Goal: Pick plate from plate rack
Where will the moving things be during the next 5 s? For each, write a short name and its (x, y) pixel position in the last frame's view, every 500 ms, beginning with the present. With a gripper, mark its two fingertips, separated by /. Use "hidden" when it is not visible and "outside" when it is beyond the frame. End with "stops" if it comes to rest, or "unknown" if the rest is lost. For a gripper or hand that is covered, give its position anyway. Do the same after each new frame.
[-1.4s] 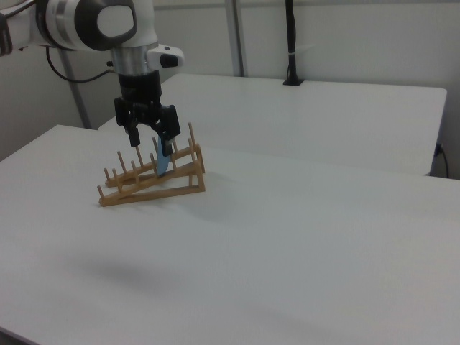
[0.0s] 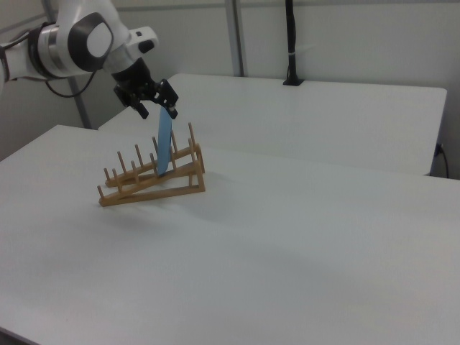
blue plate: (164, 141) (164, 141) (164, 141) (164, 140) (165, 137) (164, 128) (152, 131) (140, 134) (142, 163) (158, 219) (168, 243)
gripper: (175, 117)/(149, 117) (158, 111)/(141, 117) (168, 111)/(156, 117) (171, 116)/(165, 119) (170, 116)/(166, 118) (169, 105)/(167, 106) (172, 81)/(171, 81) (172, 94)/(170, 93) (167, 164)/(164, 163) (195, 221)/(192, 220) (205, 241)/(202, 240)

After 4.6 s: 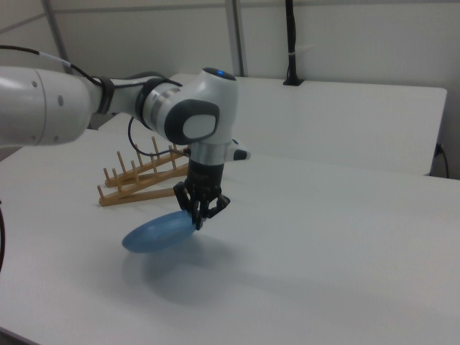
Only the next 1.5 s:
blue plate: (162, 231) (169, 247) (171, 250) (172, 251)
gripper: (198, 228)/(196, 227) (207, 245)/(203, 243) (225, 253)/(198, 248) (201, 192)/(168, 187)

